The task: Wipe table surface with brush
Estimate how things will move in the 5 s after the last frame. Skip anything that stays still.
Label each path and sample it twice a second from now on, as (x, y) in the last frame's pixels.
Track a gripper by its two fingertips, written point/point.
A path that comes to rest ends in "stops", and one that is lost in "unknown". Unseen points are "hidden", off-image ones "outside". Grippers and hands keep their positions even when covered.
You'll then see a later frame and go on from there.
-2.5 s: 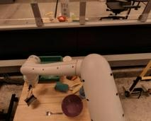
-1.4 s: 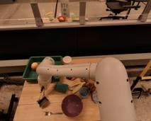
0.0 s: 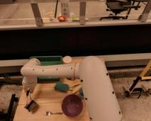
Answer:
brush with dark bristles: (30, 102) (38, 102) (40, 97) (34, 98) (35, 103) (42, 103) (39, 101) (35, 98) (34, 99) (40, 101) (42, 98)
green plastic tray: (43, 69) (43, 68) (44, 66) (44, 66) stops
robot's right gripper: (29, 91)/(28, 91) (37, 92)/(36, 92) (42, 85)/(41, 85) (33, 86)/(32, 86) (32, 92)/(31, 92) (41, 92)/(41, 92) (43, 86)/(42, 86) (34, 84)/(33, 84) (29, 89)/(28, 89) (38, 91)/(37, 91) (42, 87)/(41, 87)

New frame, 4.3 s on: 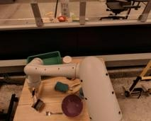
brush with dark bristles: (37, 101) (44, 99) (39, 96) (39, 98) (40, 100) (40, 101) stops
robot's right gripper: (34, 91)/(33, 91) (43, 88)/(42, 88) (37, 85)/(36, 85) (28, 88)/(27, 88) (34, 90)/(33, 90) (38, 90)/(37, 90) stops

